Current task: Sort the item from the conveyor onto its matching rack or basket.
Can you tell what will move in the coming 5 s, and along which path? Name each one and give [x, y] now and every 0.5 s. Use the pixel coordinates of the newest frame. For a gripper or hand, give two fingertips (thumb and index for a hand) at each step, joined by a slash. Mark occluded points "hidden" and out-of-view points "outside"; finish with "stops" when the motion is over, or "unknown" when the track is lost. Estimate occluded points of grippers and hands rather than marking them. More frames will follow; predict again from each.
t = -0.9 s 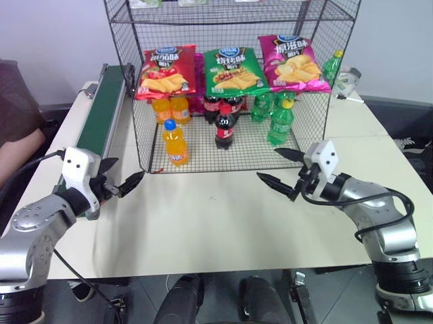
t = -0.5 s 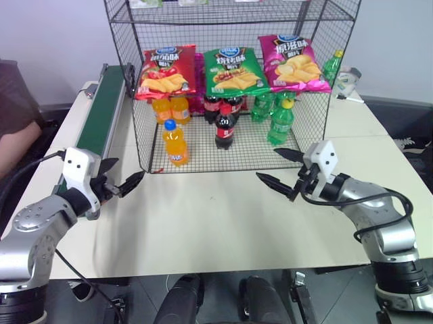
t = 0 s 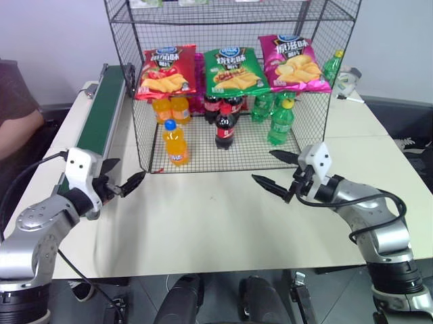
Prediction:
orange soda bottle with blue cap: [175, 143] [175, 143] [120, 115] [65, 88] [65, 49] [92, 65] [93, 79] [85, 94] [78, 113] [69, 133] [59, 155]
left gripper: [120, 159]/[146, 171] [123, 157]/[149, 169] [121, 157]/[147, 168] [118, 158]/[145, 168] [101, 155]/[131, 161] [88, 153]/[118, 158] [80, 152]/[112, 155] [57, 161]/[90, 159] [41, 165]/[77, 162] [33, 164]/[70, 159] [29, 163]/[67, 157]
right gripper: [269, 152]/[251, 175] [267, 153]/[249, 173] [268, 148]/[248, 168] [268, 143]/[248, 163] [266, 138]/[245, 159] [261, 141]/[241, 161] [259, 142]/[239, 163] [257, 142]/[237, 163] [251, 144]/[232, 166] [243, 149]/[226, 173] [238, 153]/[222, 178]
human hand: outside [32, 116]/[49, 99] [26, 84]/[47, 73] [20, 51]/[45, 47] [37, 32]/[53, 26] [69, 46]/[85, 43] [32, 75]/[46, 68] outside outside outside outside

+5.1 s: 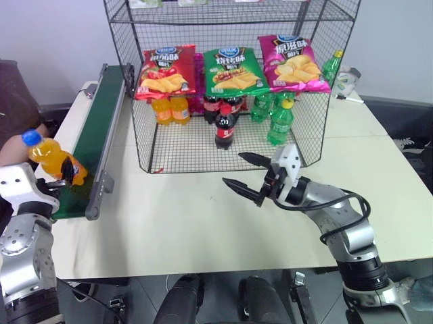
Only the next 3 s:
orange soda bottle with blue cap: [57, 159] [60, 153] [108, 135] [168, 144] [176, 141] [174, 142] [171, 143]
left gripper: [30, 163]/[68, 157] [35, 144]/[73, 138] [87, 127]/[123, 124] [155, 135]/[179, 135] [163, 130]/[185, 132] [153, 129]/[179, 133] [144, 128]/[173, 134]

